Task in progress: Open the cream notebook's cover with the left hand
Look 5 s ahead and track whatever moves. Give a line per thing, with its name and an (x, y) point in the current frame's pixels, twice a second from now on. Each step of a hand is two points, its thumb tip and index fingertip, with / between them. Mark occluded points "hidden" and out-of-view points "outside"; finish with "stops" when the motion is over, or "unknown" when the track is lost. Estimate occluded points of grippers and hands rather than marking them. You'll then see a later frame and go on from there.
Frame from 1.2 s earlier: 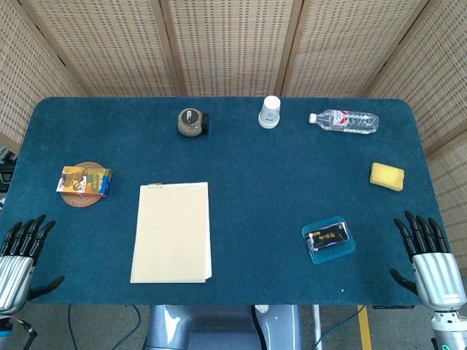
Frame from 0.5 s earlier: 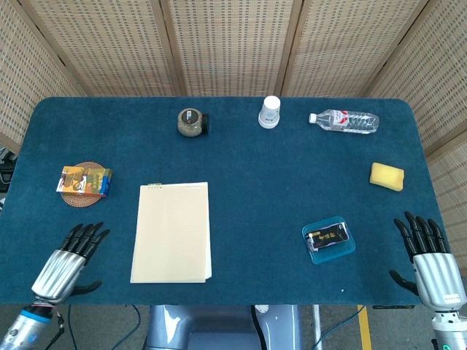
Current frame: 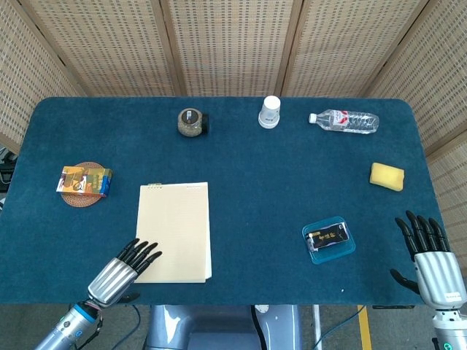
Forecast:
cream notebook: (173, 233) (173, 233) (173, 232) (174, 229) (176, 223) (178, 219) (178, 218) (180, 216) (181, 221) (180, 238) (180, 253)
left robot hand: (139, 295)/(161, 253) (148, 289)/(169, 252) (150, 284)/(169, 248) (150, 278)/(167, 244) (150, 270)/(166, 238) (148, 261)/(164, 224) (146, 255)/(163, 213) (148, 251)/(163, 219) (149, 252)/(162, 232) (148, 264)/(158, 250) (146, 265)/(154, 255)

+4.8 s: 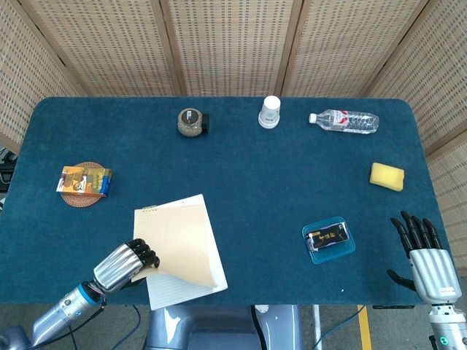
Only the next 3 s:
cream notebook: (180, 251) (180, 256) (166, 224) (164, 216) stops
left robot hand: (147, 276)/(156, 266) (144, 248)/(151, 239) (117, 184)/(105, 182) (110, 162)/(80, 136) (89, 175)/(59, 126) (60, 227)/(39, 172) (54, 260)/(39, 205)

